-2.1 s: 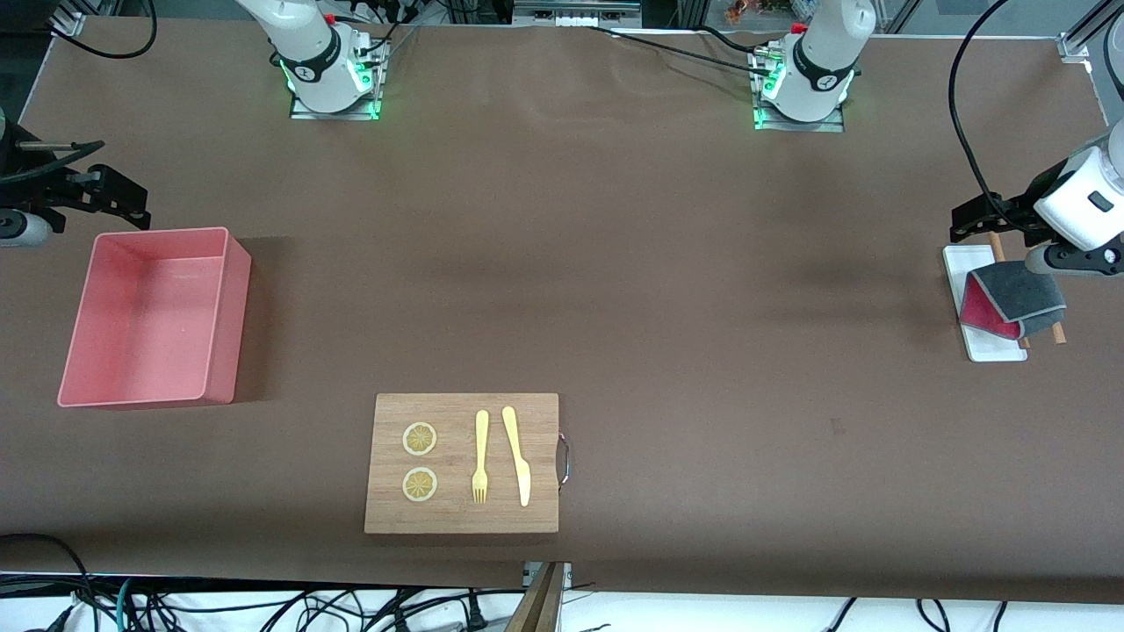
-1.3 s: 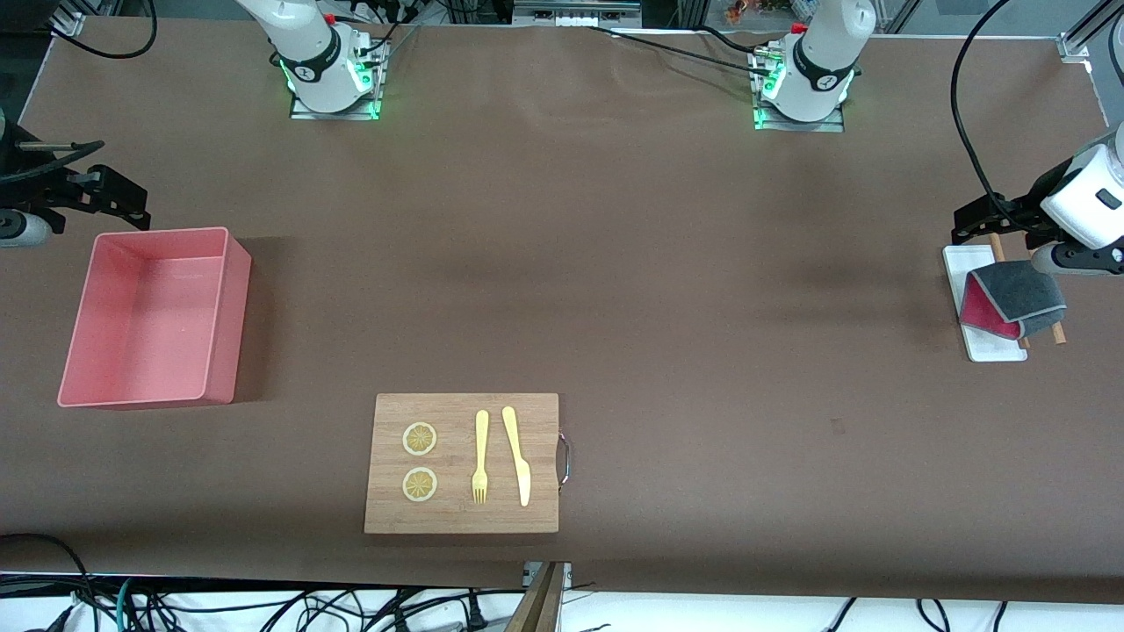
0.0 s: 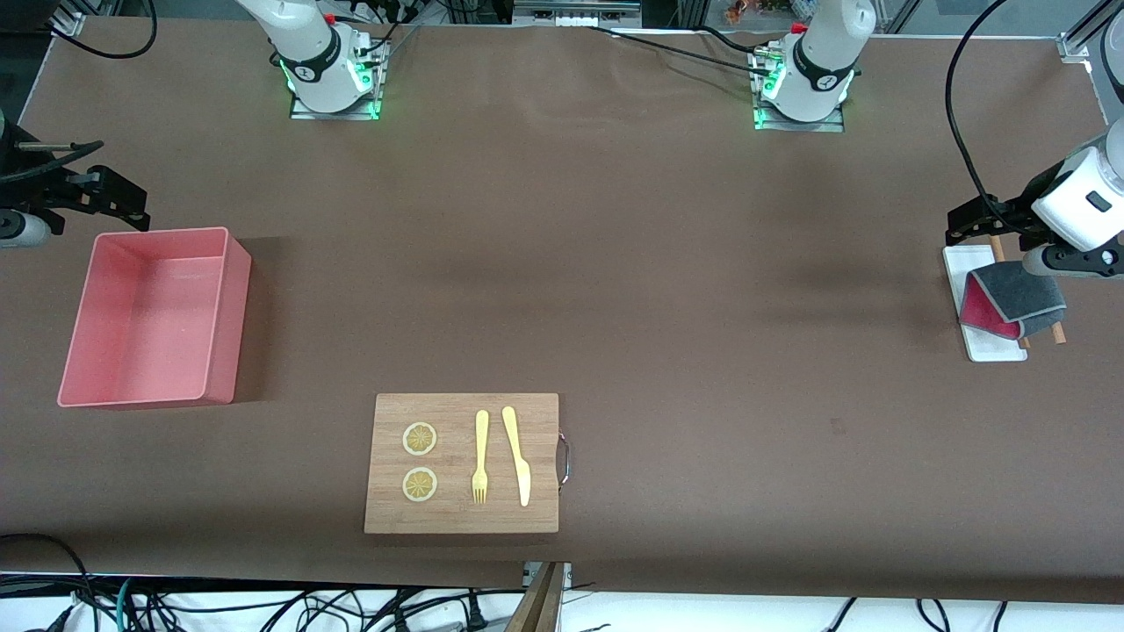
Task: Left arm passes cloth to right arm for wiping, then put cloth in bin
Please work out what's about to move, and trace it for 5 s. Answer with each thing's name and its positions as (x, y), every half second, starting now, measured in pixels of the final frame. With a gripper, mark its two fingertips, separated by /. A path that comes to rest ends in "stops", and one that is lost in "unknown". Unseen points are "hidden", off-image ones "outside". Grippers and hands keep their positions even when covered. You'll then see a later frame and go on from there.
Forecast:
grey and pink cloth: (1012, 298) (1012, 298) (1012, 298) (1012, 298) (1012, 298) (1012, 298) (1012, 298) (1012, 300) (967, 299) (806, 285) (645, 270)
robot's left gripper: (950, 239)/(1018, 243) (951, 242)/(1018, 246) (1030, 275)/(1090, 280) (1024, 305)/(1076, 319) (1052, 290)/(1099, 299) (1046, 293)/(1075, 299) (1044, 295)/(1061, 298) (1056, 295)/(1058, 295) (1047, 307)/(1049, 307) (908, 309)/(909, 309) (684, 267)/(686, 267)
robot's right gripper: (64, 228)/(143, 225) (64, 230)/(143, 227) (64, 233)/(143, 227) (80, 245)/(156, 237) (90, 252)/(164, 245) (110, 266)/(179, 259) (158, 262)/(222, 265) (270, 256)/(322, 282) (343, 262)/(383, 300) (385, 258)/(417, 301) (423, 255)/(452, 300)

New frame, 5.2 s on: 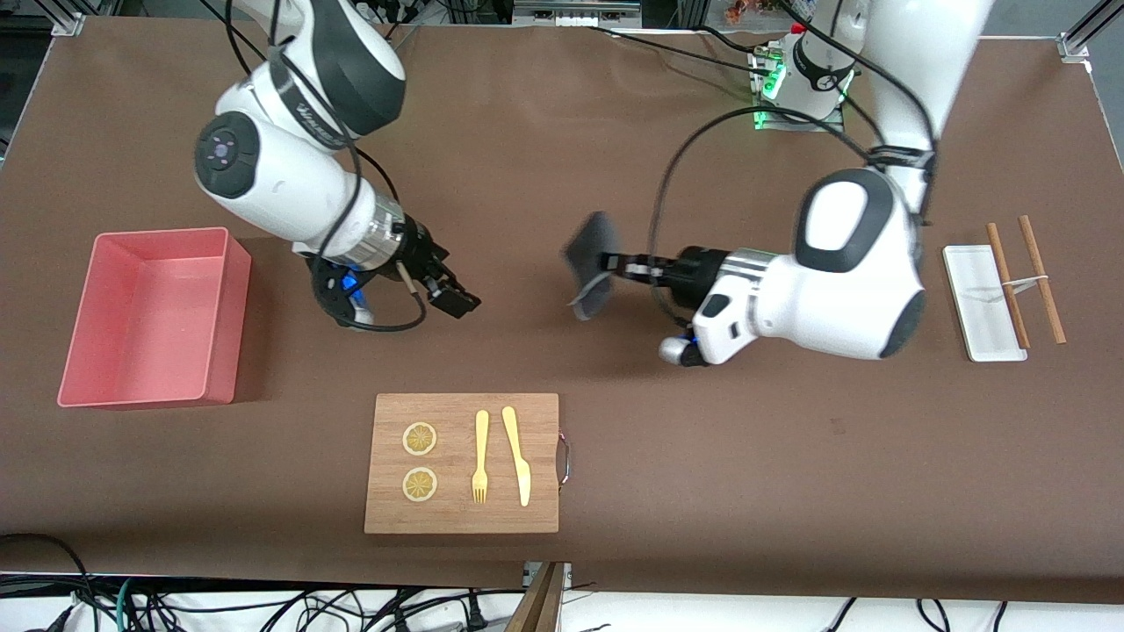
grey and pink cloth: (592, 265) (551, 272) (511, 279) (516, 277) (520, 276) (521, 276) (514, 283) (508, 256) (504, 252) (532, 279) (498, 298)
robot's left gripper: (606, 258)/(607, 258) (517, 268)/(518, 268) (521, 273)/(522, 273) (521, 273)/(522, 273) (521, 273)/(522, 273) (521, 273)/(522, 273) (521, 281)/(546, 280) (608, 277)/(652, 281) (751, 279)/(807, 289) (877, 259)/(945, 274) (944, 237)/(1017, 245)
robot's right gripper: (443, 260)/(473, 304) (458, 266)/(487, 310) (463, 262)/(490, 307) (486, 247)/(507, 296) (513, 257)/(518, 273) (515, 265)/(515, 266) (515, 265)/(515, 266) (506, 240)/(507, 241) (479, 242)/(480, 243) (508, 272)/(509, 273) (465, 311)/(467, 311)

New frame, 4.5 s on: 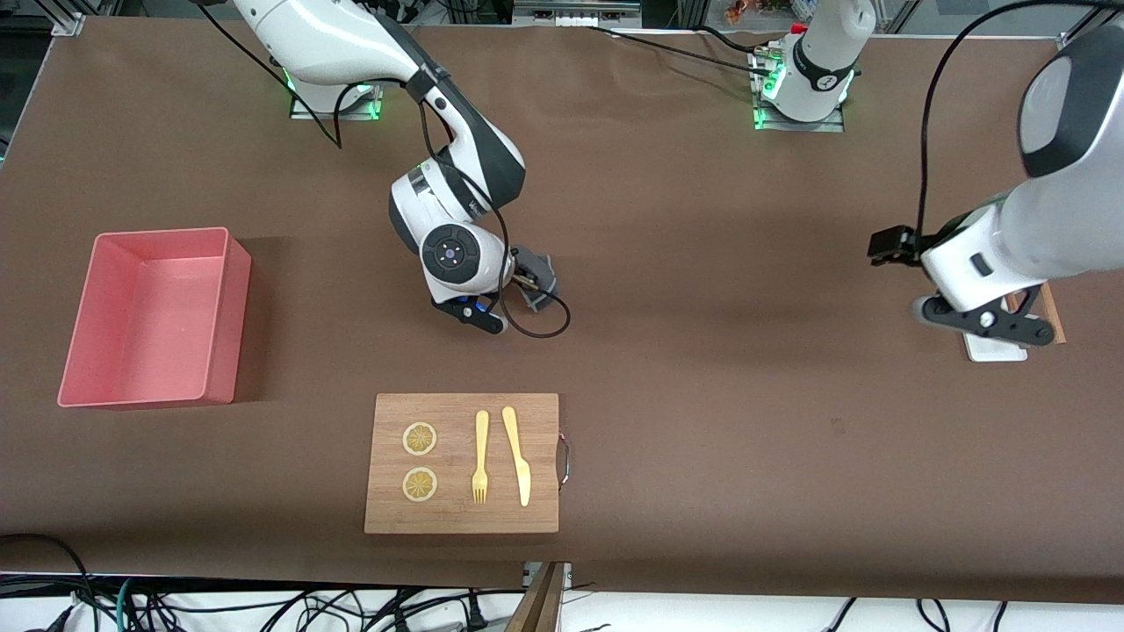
grey and pink cloth: (532, 279) (498, 298) (409, 312) (444, 314) (484, 316) (523, 318) (515, 300) (466, 297) (393, 306) (289, 289) (178, 272)
robot's left gripper: (878, 258)/(947, 274) (944, 237)/(1017, 245) (933, 252)/(1003, 261) (912, 257)/(981, 257) (912, 257)/(982, 258) (908, 259)/(976, 259) (906, 261)/(973, 261) (905, 261)/(973, 262) (905, 260)/(973, 263) (919, 262)/(989, 265) (921, 263)/(991, 265)
robot's right gripper: (508, 273)/(509, 273) (464, 312)/(465, 312) (380, 323)/(381, 323) (357, 321)/(358, 321) (441, 324)/(442, 324) (519, 316)/(520, 317) (526, 313)/(527, 314) (445, 320)/(446, 320) (372, 325)/(373, 326) (273, 289)/(274, 289) (132, 268)/(133, 268)

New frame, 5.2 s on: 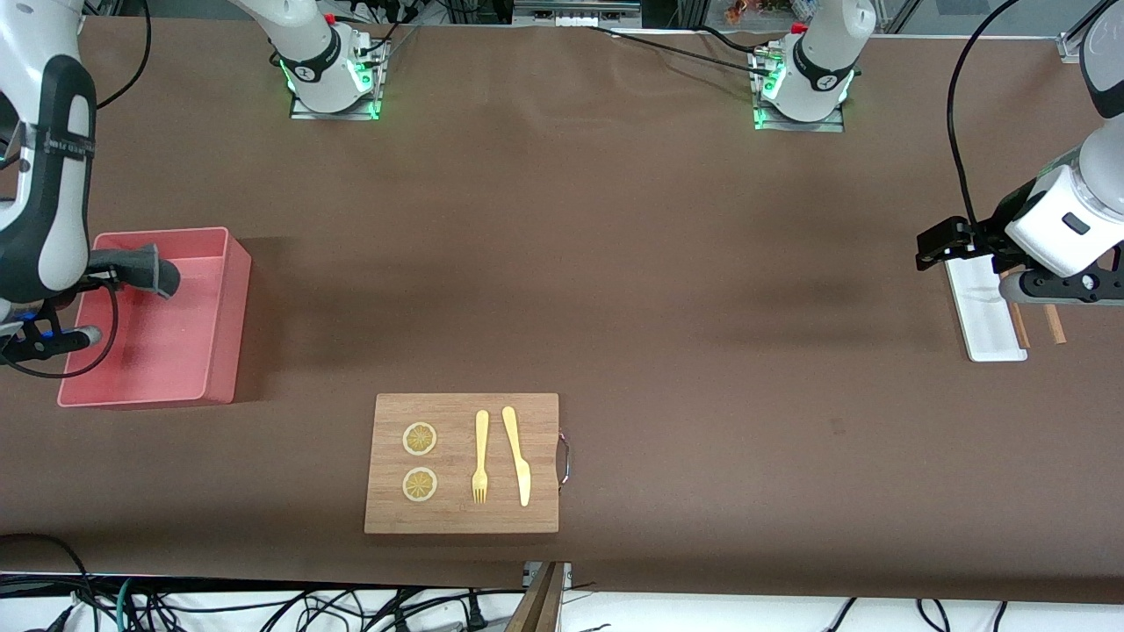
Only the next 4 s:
grey and pink cloth: (140, 270) (161, 285) (177, 292) (188, 289) stops
robot's right gripper: (114, 275)/(116, 275) (133, 291)/(134, 291) (145, 305)/(157, 302) (115, 314)/(163, 304) (101, 305)/(155, 296) (112, 281)/(175, 281) (78, 238)/(149, 237) (50, 195)/(124, 194) unknown

